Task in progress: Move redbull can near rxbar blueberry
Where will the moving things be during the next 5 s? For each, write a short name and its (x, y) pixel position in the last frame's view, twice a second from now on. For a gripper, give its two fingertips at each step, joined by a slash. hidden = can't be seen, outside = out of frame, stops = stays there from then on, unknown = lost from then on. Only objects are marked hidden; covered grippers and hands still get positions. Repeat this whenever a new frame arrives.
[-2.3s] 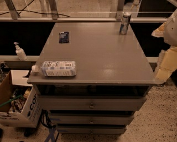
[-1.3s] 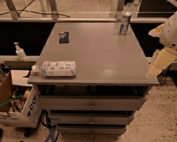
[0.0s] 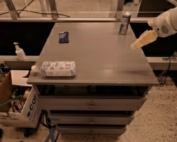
robot gripper: (133, 47)/(148, 22) (130, 49)/(145, 25) (125, 49)/(141, 28) (121, 47)/(138, 29) (119, 41)/(137, 28) (117, 36)/(137, 26) (116, 30)/(137, 22) (115, 31)/(135, 23) (112, 33)/(132, 22) (114, 30)/(130, 22) (117, 27)/(128, 21)

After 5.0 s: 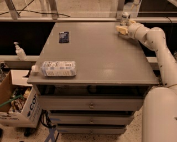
silver and blue Red Bull can: (124, 24) (124, 22) (124, 21) (122, 20) (117, 21) (111, 22) (109, 22) (103, 22) (93, 24) (88, 26) (83, 28)
robot gripper: (117, 27)/(128, 21) (118, 26)/(127, 20) (118, 24)/(127, 19) (117, 23)/(125, 19) (112, 24)/(120, 19) (106, 25)/(114, 20) (103, 25)/(111, 21) (97, 26)/(104, 21) (88, 29)/(95, 23) (83, 32)/(88, 25) (79, 33)/(84, 26)

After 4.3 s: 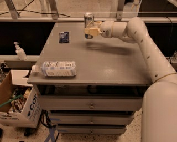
silver and blue Red Bull can: (89, 26) (84, 27) (82, 28) (79, 27) (77, 28) (75, 29) (74, 30) stops
robot gripper: (85, 31)/(90, 24) (80, 33)/(85, 26) (77, 33)/(82, 26) (75, 32)/(80, 25) (73, 32)/(77, 26) (71, 34)/(75, 27) (69, 34)/(74, 28) (68, 35)/(74, 29) (68, 36)/(74, 29) (67, 38)/(76, 28) (68, 40)/(84, 25)

